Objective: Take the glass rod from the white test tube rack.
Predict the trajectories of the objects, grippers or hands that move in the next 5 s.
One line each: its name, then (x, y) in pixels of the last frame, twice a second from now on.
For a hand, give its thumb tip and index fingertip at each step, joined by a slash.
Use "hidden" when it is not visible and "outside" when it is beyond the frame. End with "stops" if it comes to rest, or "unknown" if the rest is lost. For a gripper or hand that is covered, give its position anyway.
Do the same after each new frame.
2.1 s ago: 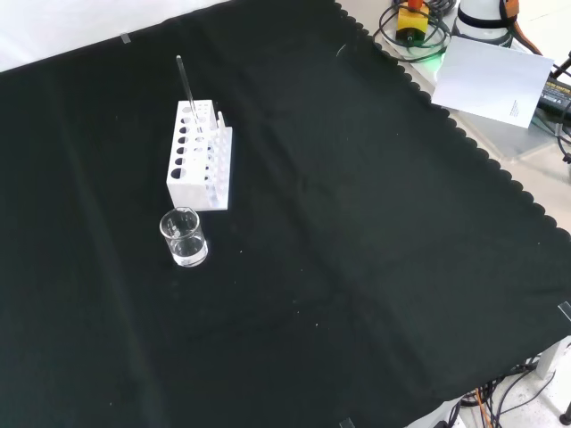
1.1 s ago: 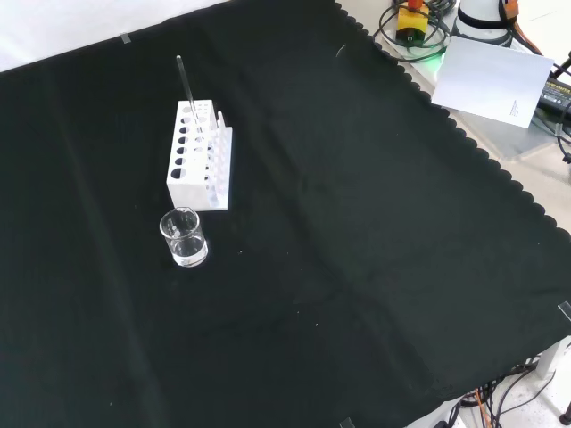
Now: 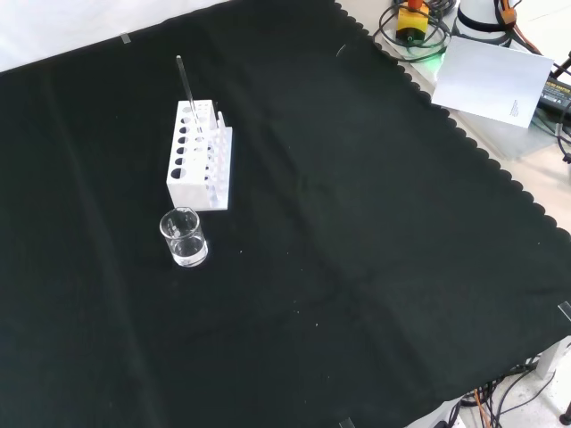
white and black robot hand: outside (234, 2)/(190, 0) (205, 9)/(163, 0) (190, 17)/(152, 9) (184, 34)/(150, 26) (187, 43)/(156, 36) (189, 52)/(161, 46) (191, 61)/(165, 58) (192, 68)/(167, 66) (191, 69)/(169, 69) (187, 70)/(167, 70)

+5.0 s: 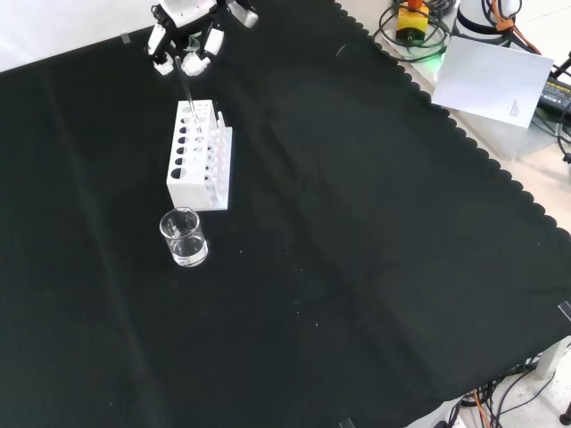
glass rod: (192, 106) (191, 107) (193, 106) (193, 106) (192, 106) (191, 107) (190, 107) (188, 100) (186, 93) (192, 85) (198, 76)
white and black robot hand: (187, 70)/(167, 70) (186, 69)/(170, 73) (189, 74)/(171, 76) (188, 77)/(174, 78) (186, 73)/(172, 74) (186, 72)/(170, 73) (187, 75)/(170, 76) (183, 66)/(169, 66) (180, 57)/(167, 55) (190, 45)/(178, 44) (203, 32)/(190, 31)

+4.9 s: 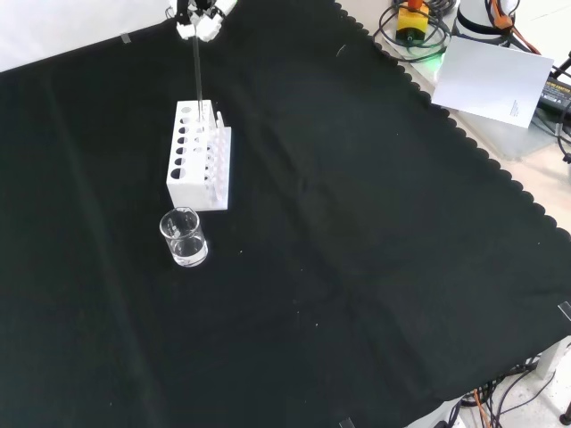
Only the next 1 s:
glass rod: (198, 78) (200, 65) (202, 69)
white and black robot hand: (202, 35)/(189, 35) (206, 20)/(194, 18) (208, 21)/(195, 21)

